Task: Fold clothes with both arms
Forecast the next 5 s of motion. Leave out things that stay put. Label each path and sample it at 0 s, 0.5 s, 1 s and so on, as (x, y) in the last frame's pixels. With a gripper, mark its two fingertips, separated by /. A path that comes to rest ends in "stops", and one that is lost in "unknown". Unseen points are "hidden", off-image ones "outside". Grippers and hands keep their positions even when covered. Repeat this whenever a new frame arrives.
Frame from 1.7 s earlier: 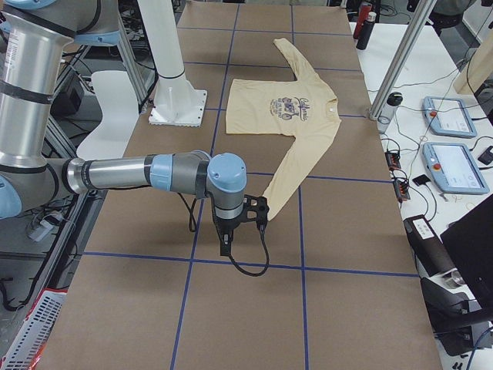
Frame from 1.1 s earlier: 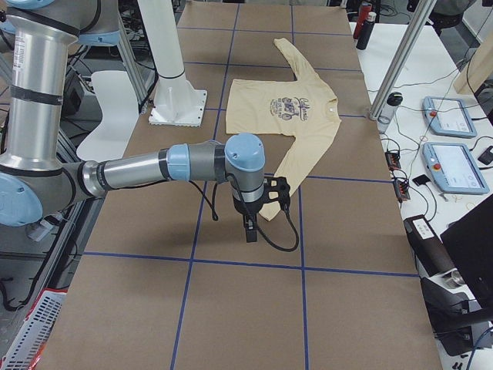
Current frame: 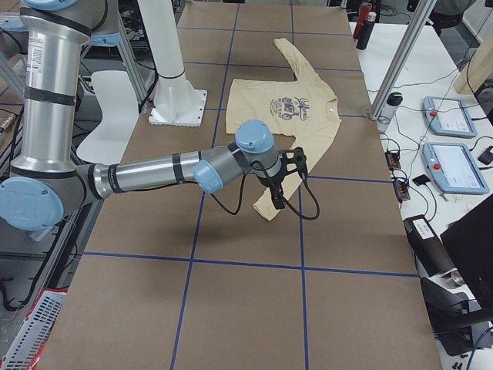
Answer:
robot's right gripper: (279, 182)/(284, 207) (272, 180)/(273, 201) (269, 198)/(271, 217) (271, 205)/(273, 220) (272, 207)/(273, 220) (272, 211)/(272, 220) (272, 214)/(272, 215) (277, 197)/(277, 197) (298, 156)/(298, 157) (315, 112)/(315, 112) (324, 80)/(324, 81)

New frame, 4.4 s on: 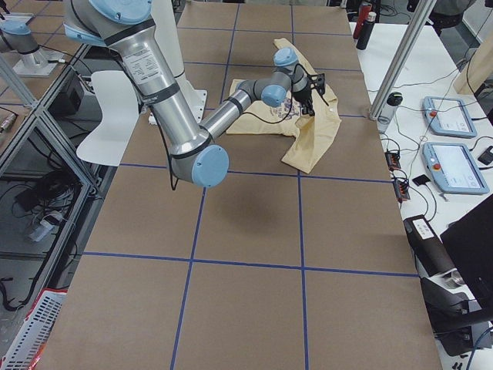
robot's left gripper: outside outside outside outside outside outside outside/(295, 2) (294, 12)/(289, 19) (290, 25)/(286, 33) (288, 29)/(285, 36) (285, 34)/(282, 40)
robot's right gripper: (311, 120)/(311, 121) (324, 87)/(324, 88) (318, 60)/(318, 60) (308, 54)/(308, 54) (308, 41)/(306, 51) (315, 42)/(311, 53) (311, 73)/(309, 84) (296, 115)/(299, 129) (284, 163)/(291, 183) (282, 169)/(290, 191) (283, 169)/(290, 191)

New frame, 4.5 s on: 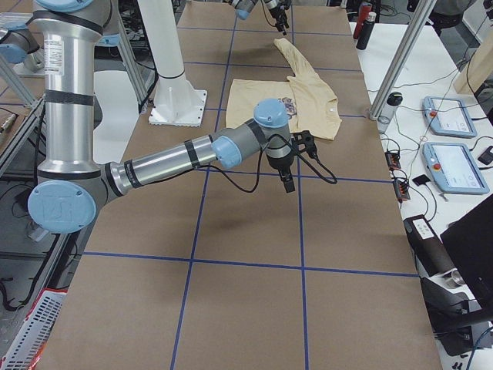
robot's left gripper: (288, 30)/(285, 36) (285, 34)/(282, 41) (280, 41)/(278, 46) (277, 41)/(276, 45) (277, 41)/(275, 44) (277, 43)/(277, 43) (280, 41)/(280, 41) (292, 41)/(292, 41) (307, 45)/(307, 45) (311, 54)/(311, 54) (311, 93)/(311, 93)

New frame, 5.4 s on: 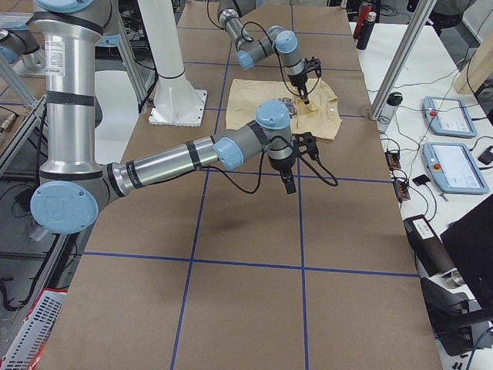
robot's left gripper: (306, 107)/(306, 107) (305, 107)/(307, 112) (300, 94)/(300, 105) (286, 63)/(281, 73) (274, 45)/(269, 54) (265, 50)/(260, 58) (252, 66)/(250, 73) (246, 73)/(244, 79) (242, 78)/(240, 83) (239, 80)/(238, 84) (237, 81)/(236, 85)
robot's right gripper: (284, 170)/(291, 192) (284, 170)/(291, 192) (287, 164)/(293, 185) (284, 140)/(287, 160) (263, 120)/(262, 138) (245, 118)/(242, 134) (241, 120)/(238, 135) stops

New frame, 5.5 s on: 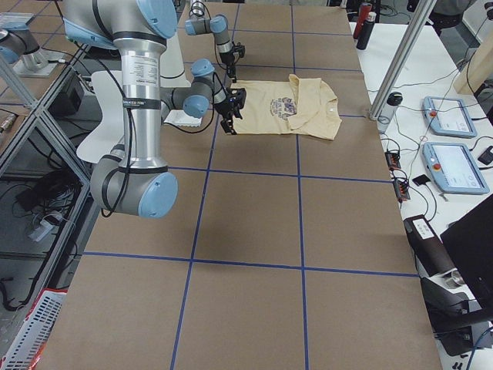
pale yellow long-sleeve shirt: (283, 108) (283, 107) (283, 107) (283, 107) (283, 107) (283, 107) (283, 107) (283, 107) (282, 106) (277, 102) (269, 100)
robot's left gripper: (236, 83)/(235, 84) (235, 82)/(235, 82) (234, 80)/(234, 80) (234, 80)/(234, 80) (234, 80)/(234, 80) (234, 80)/(234, 80) (234, 79)/(234, 80) (234, 79)/(234, 79) (234, 79)/(234, 79) (229, 70)/(229, 70) (221, 55)/(221, 55)
robot's right gripper: (238, 119)/(235, 134) (236, 118)/(233, 133) (231, 121)/(227, 135) (227, 129)/(225, 138) (228, 130)/(226, 136) (228, 130)/(227, 136) (229, 131)/(228, 134) (230, 132)/(229, 134) (230, 133)/(230, 133) (232, 118)/(232, 118) (213, 95)/(213, 95)

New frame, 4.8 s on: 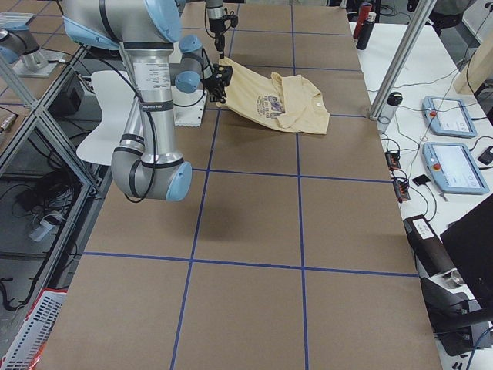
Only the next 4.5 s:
pale yellow long-sleeve shirt: (274, 100) (261, 100) (253, 101) (259, 104) (265, 108) (267, 109) stops
robot's left gripper: (223, 60)/(223, 60) (217, 49)/(217, 49) (222, 52)/(222, 52) (244, 58)/(244, 58) (264, 55)/(264, 55) (278, 65)/(278, 65) (286, 73)/(286, 74) (289, 74)/(289, 76) (284, 62)/(281, 70) (267, 67)/(265, 74)
robot's right gripper: (225, 104)/(225, 104) (198, 85)/(198, 85) (211, 88)/(211, 88) (240, 92)/(240, 92) (267, 98)/(267, 98) (286, 107)/(286, 107) (294, 121)/(294, 121) (298, 124)/(297, 128) (298, 115)/(296, 128) (295, 116)/(294, 130)

